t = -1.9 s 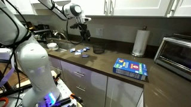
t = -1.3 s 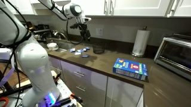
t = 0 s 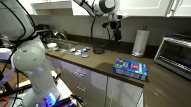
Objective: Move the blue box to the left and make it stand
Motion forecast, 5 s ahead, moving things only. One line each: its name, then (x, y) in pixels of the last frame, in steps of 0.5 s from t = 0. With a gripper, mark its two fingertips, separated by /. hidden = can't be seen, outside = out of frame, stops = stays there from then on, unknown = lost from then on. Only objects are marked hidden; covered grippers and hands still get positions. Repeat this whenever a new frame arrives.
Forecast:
blue cardboard box: (130, 69) (130, 69) (130, 69) (130, 69) (127, 67) (124, 66) (123, 65) stops
gripper: (119, 44)/(117, 42) (121, 55)/(121, 50) (119, 61)/(119, 57) (118, 64)/(119, 60) (116, 64)/(117, 59) (113, 62)/(113, 57) (108, 59)/(109, 55) (120, 46)/(121, 41) (121, 52)/(122, 47) (121, 59)/(122, 54) (120, 63)/(121, 59)

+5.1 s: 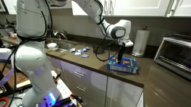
blue cardboard box: (122, 64) (119, 64) (116, 63) (113, 62) (111, 62) (108, 61) (106, 61) stops
gripper: (119, 64)/(121, 59) (116, 64)/(118, 60) (111, 63)/(113, 59) (104, 61)/(106, 57) (100, 61)/(103, 58) (97, 60)/(100, 57) (92, 59)/(95, 56) (93, 55)/(96, 51) (101, 52)/(102, 48) (107, 49)/(106, 45) (106, 52)/(104, 47)

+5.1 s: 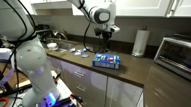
gripper: (106, 52)/(104, 48) (112, 56)/(107, 51) (113, 61)/(107, 55) (113, 61)/(108, 55) (117, 62)/(111, 57) (118, 64)/(111, 58) (117, 63)/(110, 57) (120, 65)/(113, 59) (121, 64)/(113, 59) (116, 63)/(109, 58) (116, 62)/(109, 56)

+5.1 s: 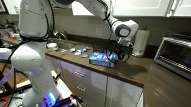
blue cardboard box: (103, 59) (103, 59) (103, 59) (102, 59) (101, 59) (101, 59) (101, 59) (101, 59) (100, 59) (99, 59) (98, 59)
gripper: (116, 62)/(110, 56) (117, 63)/(110, 57) (117, 63)/(110, 57) (114, 63)/(108, 57) (112, 62)/(106, 56) (113, 62)/(107, 56) (113, 62)/(107, 56) (115, 62)/(108, 56) (114, 64)/(108, 58) (113, 65)/(107, 59) (110, 63)/(105, 59)

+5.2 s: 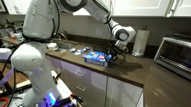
blue cardboard box: (98, 59) (98, 58) (98, 58) (99, 57) (101, 57) (102, 56) (104, 56) (105, 55) (107, 55) (107, 54) (105, 54)
gripper: (108, 62)/(105, 59) (107, 59)/(106, 59) (107, 56)/(107, 56) (109, 54)/(109, 54) (110, 52)/(110, 52) (109, 51)/(109, 51) (109, 50)/(109, 50) (110, 47)/(110, 47) (112, 47)/(112, 47) (111, 46)/(111, 46) (109, 46)/(109, 46)

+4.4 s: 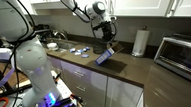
blue cardboard box: (107, 54) (106, 54) (105, 54) (103, 53) (106, 54) (110, 55) stops
gripper: (111, 46)/(111, 46) (110, 46)/(110, 46) (106, 45)/(105, 45) (105, 43)/(105, 43) (107, 42)/(107, 42) (108, 44)/(108, 44) (108, 44)/(108, 44) (106, 46)/(104, 47) (107, 45)/(102, 47) (107, 44)/(102, 46) (108, 42)/(102, 45)

